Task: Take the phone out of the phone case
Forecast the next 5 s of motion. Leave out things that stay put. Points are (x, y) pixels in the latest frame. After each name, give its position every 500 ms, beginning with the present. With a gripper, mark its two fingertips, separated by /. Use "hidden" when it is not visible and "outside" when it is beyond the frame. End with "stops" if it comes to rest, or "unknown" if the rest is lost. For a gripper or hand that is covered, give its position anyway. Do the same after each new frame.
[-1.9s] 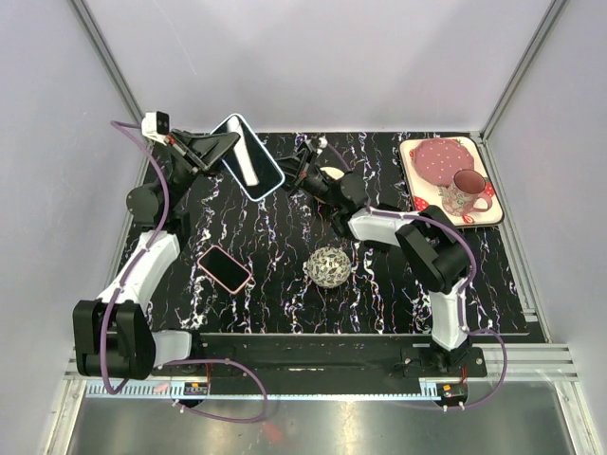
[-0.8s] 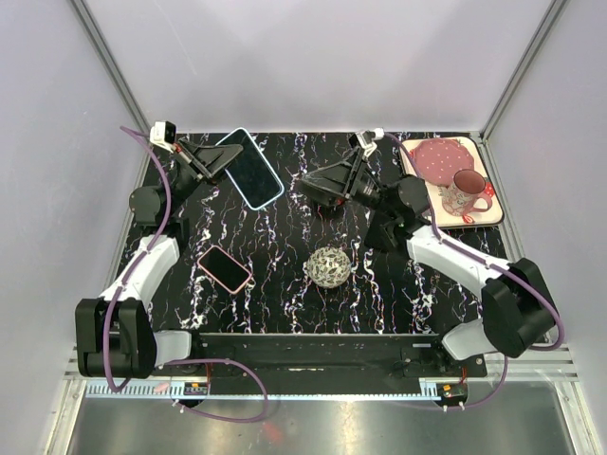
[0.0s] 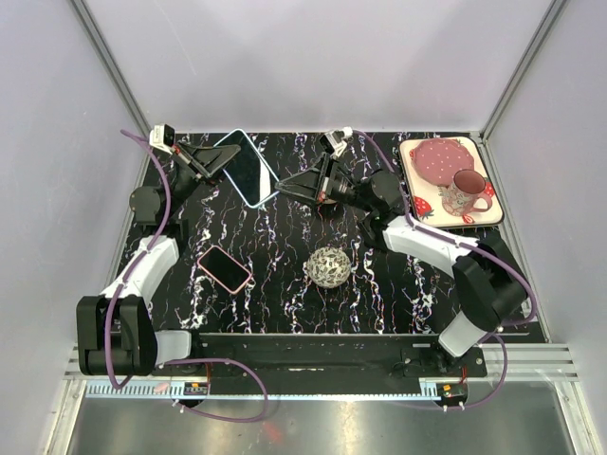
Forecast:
light blue phone case: (248, 169) (243, 161) (228, 147) (236, 170) (245, 193) (254, 217) (253, 215) (255, 212) stops
black phone: (248, 169) (243, 161) (228, 146) (236, 169) (245, 193) (254, 217) (253, 215) (255, 212) stops
robot's left gripper: (241, 146)/(239, 145) (235, 141)/(233, 140) (218, 127)/(216, 126) (233, 140)/(231, 139) (257, 190)/(256, 189) (259, 194)/(258, 194) (259, 193)/(258, 192) (264, 208)/(255, 198) (261, 214)/(261, 213) stops
robot's right gripper: (274, 186)/(274, 186) (269, 175)/(269, 175) (260, 155)/(260, 155) (271, 188)/(268, 195) (281, 154)/(282, 164) (264, 183)/(267, 191) (262, 187)/(262, 187) (269, 187)/(269, 187) (271, 182)/(271, 182) (272, 170)/(273, 178) (269, 175)/(269, 178)

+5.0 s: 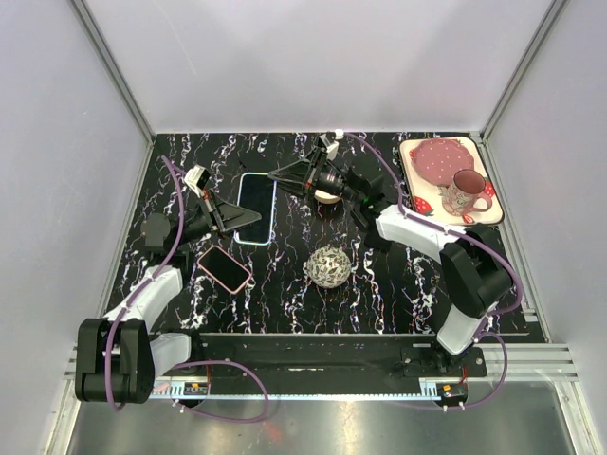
light blue phone case: (255, 209) (253, 201) (249, 191) (247, 191) (241, 191) (235, 191) (238, 193) (241, 192) stops
black phone: (255, 209) (253, 201) (249, 191) (247, 191) (241, 191) (235, 191) (238, 193) (241, 192) stops
robot's left gripper: (262, 215)/(261, 214) (260, 209)/(259, 208) (256, 198)/(255, 198) (254, 197)/(253, 197) (251, 199)/(250, 199) (243, 199)/(242, 201) (246, 202)/(245, 203) stops
robot's right gripper: (269, 175)/(269, 178) (268, 169)/(267, 171) (266, 155)/(264, 157) (265, 153)/(264, 154) (266, 150)/(265, 152) (279, 160)/(277, 162) (301, 118)/(298, 126) (263, 150)/(268, 156) (266, 139)/(263, 145) (258, 145)/(254, 149) (258, 147)/(252, 152)

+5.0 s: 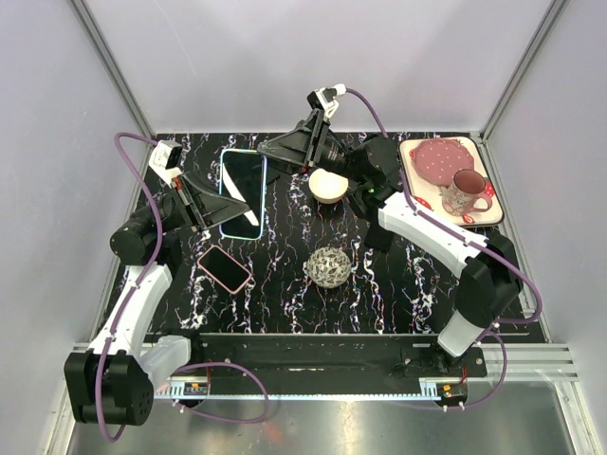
light blue phone case: (243, 194) (242, 193) (238, 186) (234, 179) (236, 178) (237, 178) (239, 180) (244, 191) (245, 205) (255, 221) (267, 237)
black phone: (243, 194) (242, 193) (238, 186) (234, 179) (236, 178) (237, 178) (239, 180) (244, 191) (245, 205) (254, 221) (265, 237)
robot's left gripper: (250, 202)/(249, 203) (250, 202)/(249, 203) (247, 194)/(246, 195) (245, 188)/(244, 189) (246, 191)/(245, 192) (244, 189)/(243, 190) (246, 189)/(245, 190) (250, 199)/(249, 200) (255, 211)/(253, 210) (247, 200)/(257, 195) (232, 229)/(257, 220)
robot's right gripper: (257, 147)/(252, 152) (253, 151)/(251, 153) (247, 143)/(247, 143) (243, 135)/(243, 135) (250, 140)/(250, 140) (249, 140)/(249, 140) (249, 148)/(249, 149) (247, 180)/(248, 180) (251, 194)/(252, 195) (266, 208)/(267, 209) (272, 222)/(274, 222)

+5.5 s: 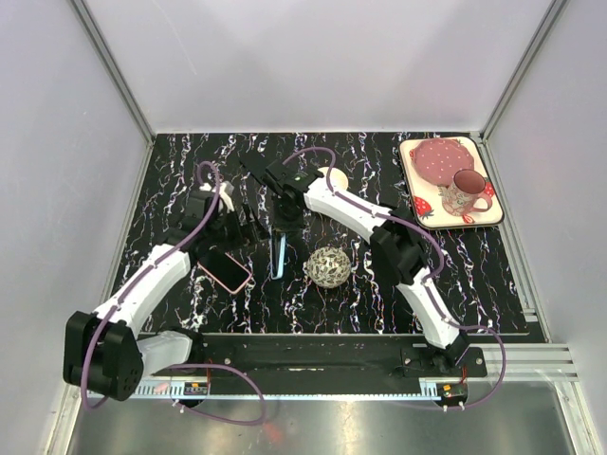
light blue phone case: (279, 253) (279, 254) (279, 254) (279, 254) (280, 254) (280, 254) (281, 254) (280, 255) (289, 251) (285, 240) (284, 238)
black phone: (276, 253) (275, 253) (275, 253) (275, 253) (275, 253) (274, 253) (273, 253) (271, 253) (256, 242) (234, 228) (218, 218)
robot's left gripper: (245, 243)/(269, 236) (259, 253)/(279, 248) (252, 243)/(270, 238) (256, 245)/(275, 242) (260, 246)/(277, 244) (267, 243)/(275, 243) (268, 243)/(276, 242) (268, 248)/(269, 248) (256, 241)/(257, 241) (227, 224)/(227, 223) (211, 199)/(211, 199)
robot's right gripper: (282, 239)/(283, 239) (281, 239)/(282, 239) (281, 240)/(282, 240) (280, 240)/(282, 240) (282, 241)/(283, 241) (281, 240)/(282, 241) (282, 241)/(283, 241) (283, 240)/(284, 240) (293, 238)/(294, 238) (292, 226)/(293, 226) (291, 221)/(308, 226)

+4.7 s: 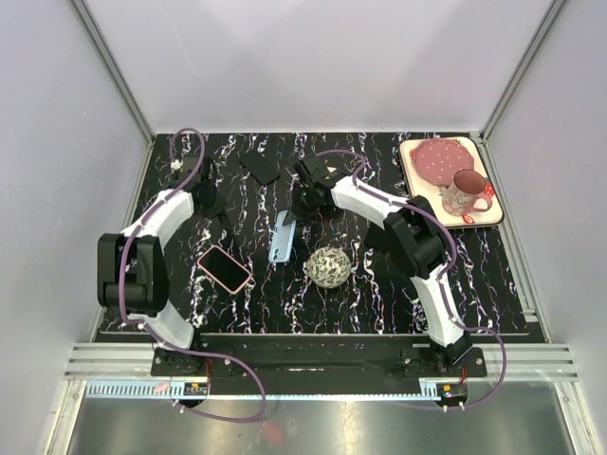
black phone: (224, 223) (214, 215) (217, 207) (219, 201) stops
phone in pink case: (225, 269) (225, 269) (225, 269) (225, 269) (225, 269) (225, 269) (225, 269) (225, 269) (225, 269) (233, 265) (241, 260)
robot's left gripper: (222, 212)/(222, 212) (209, 202)/(210, 202) (208, 197)/(220, 194) (199, 204)/(227, 193) (203, 261)/(231, 245) (213, 267)/(239, 249) (204, 275)/(229, 256) (209, 279)/(234, 261) (210, 278)/(237, 261) (216, 272)/(236, 259) (231, 263)/(252, 251)
robot's right gripper: (285, 224)/(291, 226) (302, 209)/(319, 214) (323, 215)/(341, 220) (318, 215)/(337, 220) (310, 217)/(328, 222) (308, 220)/(326, 224) (306, 221)/(324, 224) (302, 222)/(320, 225) (299, 223)/(316, 226) (298, 225)/(316, 229) (270, 241)/(284, 245)

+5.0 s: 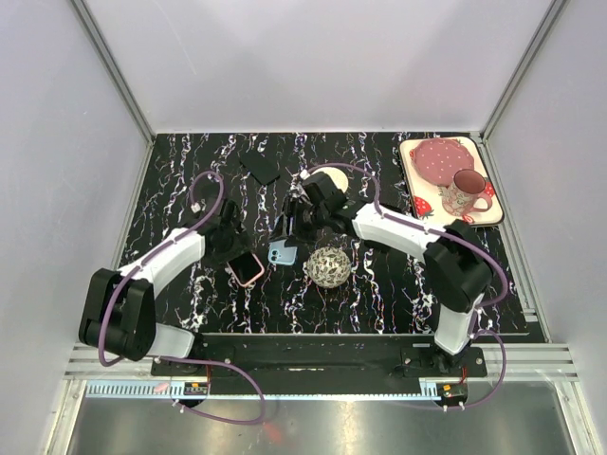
phone in pink case: (240, 261) (247, 251) (249, 238) (249, 207) (248, 198) (246, 204) (243, 201) (240, 197) stops
robot's left gripper: (230, 264)/(251, 251) (241, 255)/(261, 242) (239, 244)/(259, 225) (241, 215)/(249, 200) (248, 203)/(247, 191) (245, 193)/(245, 191) (242, 189)/(242, 187) (238, 183)/(238, 182) (237, 182)/(236, 181) stops
robot's right gripper: (270, 239)/(285, 244) (259, 256)/(271, 259) (255, 251)/(256, 252) (257, 209)/(258, 210) (254, 212)/(254, 213) (252, 222)/(252, 223) (254, 225)/(257, 229) (260, 221)/(260, 224) (259, 218)/(259, 220) (257, 211)/(257, 214) (255, 209)/(255, 209)

